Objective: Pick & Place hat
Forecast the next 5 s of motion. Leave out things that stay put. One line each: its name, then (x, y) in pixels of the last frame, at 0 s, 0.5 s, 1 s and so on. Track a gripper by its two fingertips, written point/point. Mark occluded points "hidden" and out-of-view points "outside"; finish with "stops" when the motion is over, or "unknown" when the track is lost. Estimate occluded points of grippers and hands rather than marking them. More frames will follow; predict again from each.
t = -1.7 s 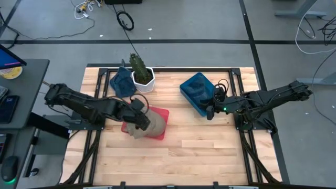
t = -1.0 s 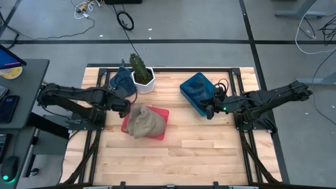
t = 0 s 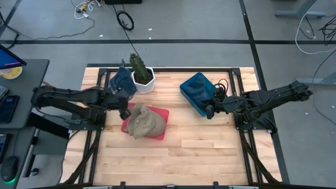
robot's left gripper: (126, 100)/(129, 105) (119, 101)/(119, 103) (123, 103)/(124, 106) (122, 97)/(124, 105) (122, 97)/(124, 106) (121, 93)/(123, 103) (122, 92)/(123, 102) (123, 93)/(124, 102) (120, 95)/(123, 104) (115, 96)/(120, 104) (114, 97)/(120, 103)

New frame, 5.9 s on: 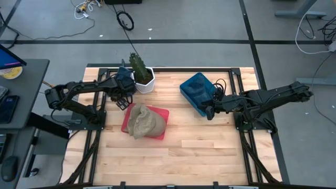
blue baseball cap: (123, 83) (123, 83) (123, 83) (123, 83) (123, 83) (123, 83) (123, 83) (123, 84) (122, 81) (117, 74) (111, 66)
robot's left gripper: (114, 97)/(119, 102) (116, 99)/(116, 99) (115, 91)/(115, 91) (114, 76)/(119, 73) (119, 75)/(125, 67) (124, 78)/(129, 69) (125, 77)/(131, 69) (126, 76)/(131, 70) (125, 70)/(125, 70) (114, 61)/(114, 61) (102, 52)/(102, 52)

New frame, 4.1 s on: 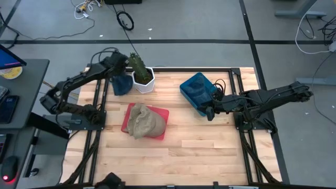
blue baseball cap: (121, 81) (116, 73) (110, 65) (107, 59) (111, 65) (115, 73) (126, 74) (144, 81) (153, 86) (153, 86) (158, 86)
robot's left gripper: (123, 68)/(123, 68) (112, 58)/(112, 58) (98, 50)/(98, 50) (103, 49)/(103, 49) (105, 55)/(105, 55) (103, 61)/(103, 61) (115, 62)/(115, 62) (137, 69)/(137, 69) (147, 75)/(147, 75) stops
robot's right gripper: (197, 108)/(201, 105) (197, 109)/(201, 105) (197, 108)/(201, 104) (195, 103)/(198, 98) (194, 99)/(198, 93) (193, 94)/(197, 87) (184, 92)/(187, 84) (176, 96)/(179, 87) (174, 100)/(177, 88) (174, 99)/(175, 93) (174, 97)/(174, 97)

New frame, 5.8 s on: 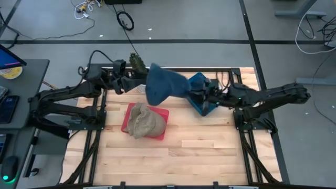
blue baseball cap: (166, 85) (196, 74) (206, 82) (204, 85) (202, 86) (205, 86) (210, 89) (204, 91) stops
robot's left gripper: (151, 76)/(144, 81) (147, 72)/(141, 78) stops
robot's right gripper: (184, 92)/(184, 92) (210, 78)/(210, 78) (220, 81)/(220, 81) (216, 88)/(216, 88) (214, 87)/(214, 87) (220, 86)/(220, 86) (227, 85)/(227, 85) (215, 91)/(215, 92) (219, 88)/(219, 89) (221, 90)/(221, 90) (217, 95)/(217, 95)

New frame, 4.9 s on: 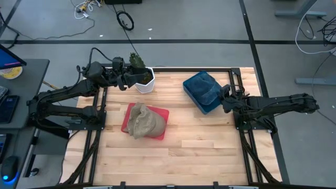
blue baseball cap: (205, 90) (203, 89) (201, 89) (198, 88) (196, 87) (196, 88) (197, 89) stops
blue plastic bin: (204, 92) (203, 92) (199, 93) stops
robot's right gripper: (217, 94)/(217, 94) (215, 96)/(215, 97) (212, 93)/(212, 93) (210, 89)/(210, 89) (210, 88)/(209, 88) (209, 90)/(208, 90) (210, 94)/(210, 94) (213, 93)/(213, 93) (214, 95)/(215, 96) (214, 98)/(216, 102) (207, 95)/(211, 103)

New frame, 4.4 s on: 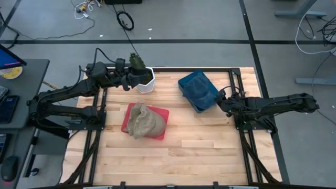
robot's left gripper: (149, 71)/(148, 76) (149, 71)/(148, 77) (149, 77)/(150, 80) (149, 77)/(150, 80) (150, 81)/(150, 84) (151, 87)/(151, 90) (152, 92)/(151, 96) (152, 94)/(150, 104) (151, 99)/(151, 101) (148, 97)/(148, 97) (132, 98)/(132, 98)
robot's right gripper: (215, 99)/(217, 102) (207, 95)/(211, 103) (208, 95)/(211, 101) (210, 90)/(212, 93) (202, 90)/(203, 92) (199, 95)/(199, 95) (200, 96)/(200, 96) (197, 97)/(197, 97) (198, 100)/(198, 100) stops

